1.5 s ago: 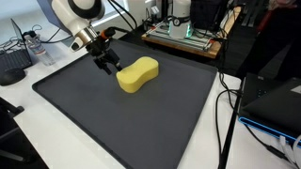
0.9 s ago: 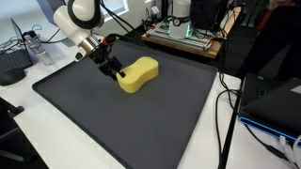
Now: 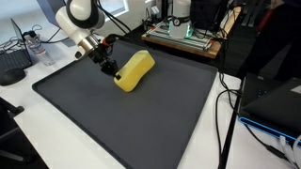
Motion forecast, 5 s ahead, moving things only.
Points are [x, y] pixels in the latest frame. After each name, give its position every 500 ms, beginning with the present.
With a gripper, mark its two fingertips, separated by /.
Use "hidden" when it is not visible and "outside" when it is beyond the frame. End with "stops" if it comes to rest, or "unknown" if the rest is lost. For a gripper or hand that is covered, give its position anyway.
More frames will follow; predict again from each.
gripper: [120, 80]/[120, 79] [120, 79]/[120, 79] [120, 79]/[120, 79] [120, 79]/[120, 79] [119, 79]/[121, 79] [117, 77]/[124, 75] [115, 73]/[126, 69] [113, 66]/[122, 63] [105, 58]/[108, 60] [100, 57]/[100, 60] [99, 66]/[96, 69]

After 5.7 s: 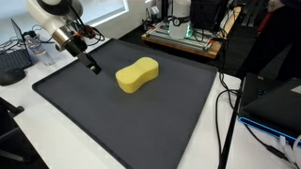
gripper: [101, 71]/[100, 73] [106, 73]/[110, 77] [105, 70]/[116, 76] [105, 63]/[117, 70] [105, 54]/[113, 60] [106, 48]/[112, 51] [109, 49]/[114, 48] [116, 52]/[121, 50] [124, 50]/[129, 48] [135, 44]/[137, 42] [145, 39]/[147, 41]

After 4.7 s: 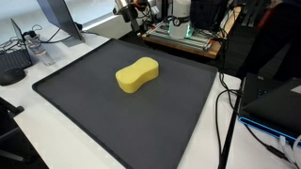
gripper: [140, 41]/[141, 41] [148, 36]/[152, 39] [151, 28]/[160, 33] [149, 30]/[163, 37] [147, 42]/[163, 51] [140, 51]/[156, 63] [125, 58]/[140, 72] [107, 59]/[120, 74] [97, 61]/[106, 75] [92, 59]/[98, 70] [102, 56]/[108, 63]

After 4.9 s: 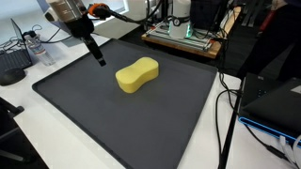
gripper: [98, 56]/[104, 65] [115, 53]/[122, 59] [128, 53]/[137, 58] [134, 57]/[143, 60] [136, 60]/[146, 61] [136, 65]/[145, 65] [136, 68]/[145, 65] [138, 69]/[146, 66] [141, 69]/[144, 67] stops

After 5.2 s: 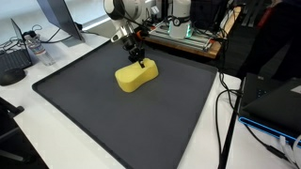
gripper: [143, 69]/[144, 68] [143, 69]/[144, 68] [141, 69]/[144, 67] [139, 69]/[146, 65] [138, 68]/[148, 64] [137, 64]/[147, 61] [133, 57]/[143, 54] [126, 50]/[133, 44] [120, 52]/[126, 46] [122, 59]/[127, 54] [125, 63]/[130, 58]

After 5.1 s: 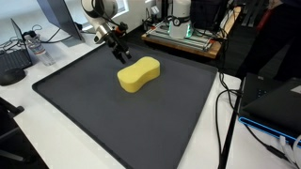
gripper: [125, 63]/[131, 59] [131, 60]/[136, 56] [133, 52]/[137, 48] [137, 45]/[143, 44] [143, 40]/[151, 42] [148, 35]/[162, 39] [150, 41]/[167, 46] [147, 53]/[165, 60] [138, 64]/[157, 73] [121, 70]/[139, 81] [106, 70]/[122, 82]

